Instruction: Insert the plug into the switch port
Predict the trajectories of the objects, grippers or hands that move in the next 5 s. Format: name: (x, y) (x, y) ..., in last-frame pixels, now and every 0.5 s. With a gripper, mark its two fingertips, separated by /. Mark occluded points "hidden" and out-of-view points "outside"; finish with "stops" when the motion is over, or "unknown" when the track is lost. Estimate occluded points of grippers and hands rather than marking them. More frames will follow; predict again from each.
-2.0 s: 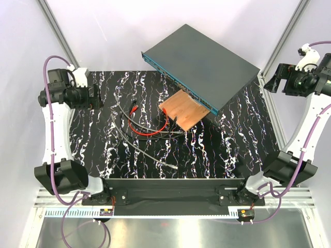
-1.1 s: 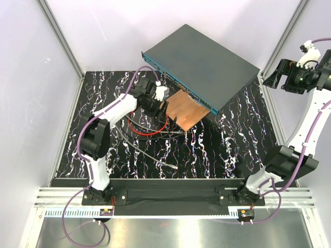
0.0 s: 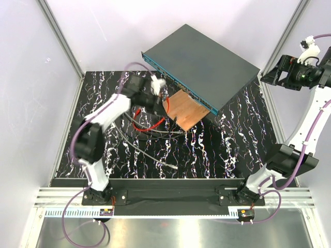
red network cable: (152, 119) (154, 117) (152, 128) (153, 128) (153, 128) (153, 132) (151, 134) (150, 135) (150, 131) (152, 126) (156, 128)
grey network cable: (142, 122) (155, 121) (157, 132) (157, 132) (157, 132) (157, 133) (157, 134) (156, 136) (155, 134) (155, 132) (156, 130)
black cable: (145, 129) (151, 130) (158, 139) (158, 140) (158, 140) (159, 141) (159, 142) (159, 143) stops
robot's left gripper: (167, 116)/(167, 116) (160, 116)/(160, 117) (153, 132)/(153, 132) (154, 132)/(154, 132) (156, 126)/(156, 128) (132, 110)/(135, 120) (133, 118)/(132, 134) (144, 146)/(138, 164) (143, 163)/(143, 163) (142, 142)/(142, 143) (144, 154)/(144, 154)
robot's right gripper: (262, 79)/(277, 82) (247, 74)/(258, 74) (198, 87)/(202, 79) (162, 110)/(163, 99) (152, 109)/(152, 109) (152, 116)/(152, 116) (149, 116)/(149, 116) (147, 112)/(147, 112) (150, 104)/(150, 104) (152, 95)/(152, 95) (160, 94)/(161, 94)

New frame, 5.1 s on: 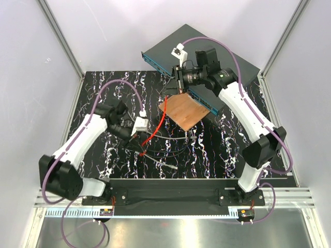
red network cable: (157, 128) (170, 112) (150, 111) (154, 115) (155, 113) (155, 123) (159, 128) (157, 128) (155, 127) (151, 127) (151, 125)
robot's left gripper: (144, 151)/(144, 152) (127, 113)/(136, 130) (145, 97)/(155, 110) (150, 100)/(154, 105) (153, 106)/(153, 106) (151, 117)/(151, 117) (154, 119)/(154, 119) (154, 118)/(154, 119) (144, 102)/(150, 111) (147, 101)/(152, 107) (150, 104)/(150, 105)
robot's right gripper: (161, 94)/(162, 93) (164, 97)/(165, 97) (153, 94)/(154, 95) (151, 92)/(152, 93) (150, 89)/(158, 91) (165, 87)/(168, 85) (162, 98)/(163, 96) (161, 99)/(161, 99) (160, 100)/(160, 100) (156, 99)/(156, 99) (155, 96)/(160, 99)

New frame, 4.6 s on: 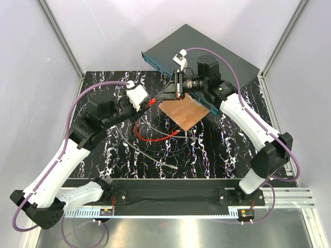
red network cable: (151, 128) (152, 124) (152, 120) (152, 115) (154, 115) (155, 112) (154, 109) stops
robot's left gripper: (148, 102)/(150, 106) (151, 104)/(151, 104) (153, 93)/(153, 93) (148, 88)/(148, 88) (151, 91)/(151, 91) (157, 89)/(158, 89) (156, 83)/(157, 83) stops
robot's right gripper: (156, 98)/(156, 98) (163, 91)/(169, 95) (225, 78)/(235, 84) (236, 92)/(242, 102) (236, 85)/(238, 93) stops

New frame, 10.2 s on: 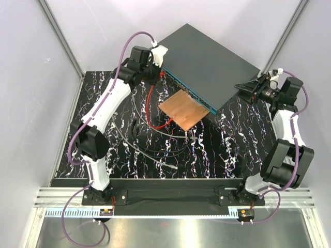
grey network cable: (139, 147) (139, 147) (139, 147) (139, 147) (139, 147) (137, 146) (133, 143) (124, 137) (120, 138) (132, 148) (138, 150)
robot's left gripper: (160, 79)/(161, 79) (160, 80)/(160, 80) (158, 77)/(164, 81) (119, 86)/(135, 90) (100, 119)/(113, 114) (109, 128)/(116, 125) (110, 120)/(111, 119) (102, 95)/(103, 95) (126, 102)/(127, 103) (149, 126)/(149, 127) (154, 127)/(154, 127)
robot's right gripper: (235, 86)/(235, 92) (235, 86)/(236, 92) (235, 86)/(236, 92) (234, 86)/(237, 96) (241, 91)/(251, 98) (243, 90)/(254, 96) (243, 89)/(255, 96) (243, 86)/(253, 91) (225, 82)/(233, 77) (176, 107)/(177, 96) (161, 124)/(160, 113)

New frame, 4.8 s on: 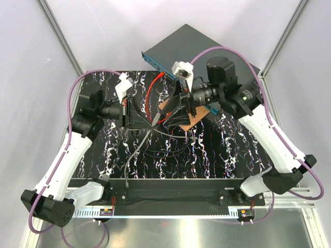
grey network cable: (138, 150) (139, 150) (139, 151) (136, 144) (134, 139) (134, 139) (134, 139) (135, 139) (149, 141) (164, 142) (165, 142)
robot's left gripper: (153, 127)/(153, 127) (155, 128)/(155, 128) (156, 128)/(156, 128) (142, 109)/(148, 120) (152, 109)/(158, 117) (153, 105)/(158, 112) (156, 104)/(160, 110) (160, 108)/(161, 109) (172, 114)/(173, 114) (189, 116)/(190, 116) (191, 116)/(192, 117)
robot's right gripper: (163, 123)/(162, 111) (158, 121)/(158, 113) (156, 116)/(156, 116) (166, 108)/(166, 108) (163, 100)/(163, 100) (163, 100)/(163, 100) (163, 101)/(163, 101) (163, 99)/(166, 104) (209, 90)/(218, 93) (228, 101)/(237, 113) (226, 95)/(232, 105)

